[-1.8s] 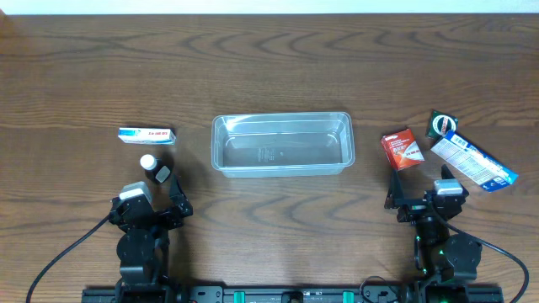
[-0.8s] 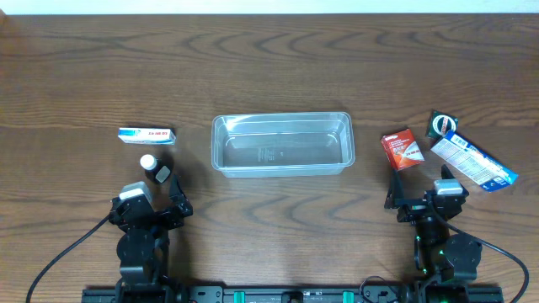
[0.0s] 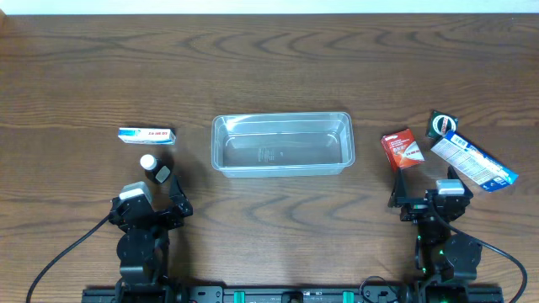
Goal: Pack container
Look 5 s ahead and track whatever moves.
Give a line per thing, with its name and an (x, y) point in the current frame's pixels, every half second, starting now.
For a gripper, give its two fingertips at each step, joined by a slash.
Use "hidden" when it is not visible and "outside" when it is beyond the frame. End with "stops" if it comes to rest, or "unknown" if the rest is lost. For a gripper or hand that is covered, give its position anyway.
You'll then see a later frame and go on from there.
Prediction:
large blue and white box: (474, 161) hidden hidden (474, 161) (474, 161) (474, 161) (474, 161) (469, 163) (462, 169) (464, 161) (431, 135)
robot's right gripper: (399, 168)/(447, 167) (401, 146)/(450, 141) (385, 121)/(427, 120) (413, 132)/(457, 152) (483, 133)/(503, 177) (479, 134)/(485, 176) (475, 132)/(478, 171) (475, 151)/(477, 169) (469, 166)/(471, 168) (465, 164)/(467, 166) (451, 124)/(454, 126)

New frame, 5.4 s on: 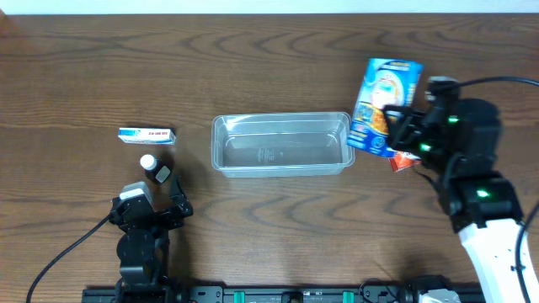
large blue and white box: (384, 108) (348, 113) (319, 121) (316, 111) (303, 102) (290, 93) (286, 100) (291, 107) (298, 119) stops
robot's right gripper: (384, 107)/(386, 108) (326, 111)/(327, 112) (320, 122)/(320, 122) (315, 117)/(315, 117) (304, 114)/(304, 114) (292, 103)/(292, 103) (290, 115)/(290, 115) (292, 115)/(294, 115) (286, 115)/(307, 113) (282, 123)/(300, 118) (299, 133)/(310, 131)

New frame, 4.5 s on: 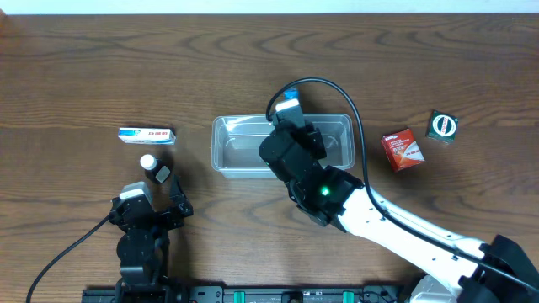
large blue and white box: (297, 121) (299, 120) (299, 119) (295, 119) (294, 122) (300, 127) (306, 130) (306, 130) (307, 132) stops
robot's right gripper: (283, 124)/(298, 120) (299, 134)/(310, 132) (294, 138)/(305, 137) (295, 136)/(297, 135) (299, 131)/(299, 131) (308, 138)/(308, 138) (320, 132)/(320, 132) (316, 134)/(316, 134) (321, 131)/(321, 131) (319, 136)/(322, 123) (291, 166)/(302, 123)

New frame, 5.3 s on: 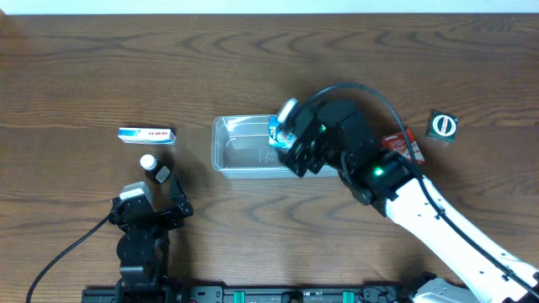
large blue and white box: (307, 136) (307, 137) (307, 137) (307, 137) (306, 138) (304, 143) (304, 150) (304, 153) (305, 154) stops
robot's right gripper: (281, 144)/(310, 109) (304, 134)/(343, 116) (288, 122)/(326, 109) (295, 121)/(317, 115) (298, 118)/(309, 115) (296, 121)/(307, 119) (290, 138)/(299, 136) (290, 139)/(300, 136) (295, 156)/(307, 152) (294, 159)/(307, 155) (295, 168)/(308, 165)

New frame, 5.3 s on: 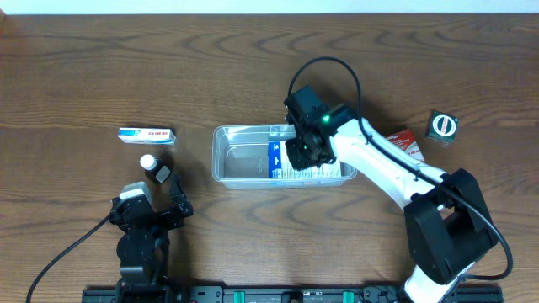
small red box: (403, 150) (403, 150) (403, 150) (403, 150) (403, 150) (403, 150) (403, 150) (403, 151) (404, 152) (399, 137) (368, 113)
robot's right gripper: (295, 159)/(305, 156) (309, 132)/(338, 126) (379, 115)/(418, 115) (400, 133)/(442, 130) (396, 137)/(436, 130) (388, 142)/(423, 138) (386, 150)/(419, 146) (391, 156)/(418, 152) (394, 159)/(414, 157) (398, 147)/(417, 146) (358, 104)/(376, 102)

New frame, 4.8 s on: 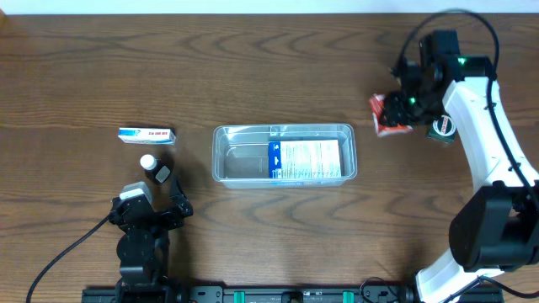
small red box: (391, 114) (333, 112) (325, 138) (334, 144) (333, 151) (329, 159) stops
robot's right gripper: (380, 119)/(399, 118) (324, 121)/(341, 119) (318, 145)/(336, 143) (325, 149)/(344, 148) (322, 149)/(348, 147) (324, 143)/(347, 142) (413, 104)/(443, 114) (431, 117)/(462, 128) (437, 115)/(470, 128) (430, 122)/(461, 133) (430, 128)/(453, 135)

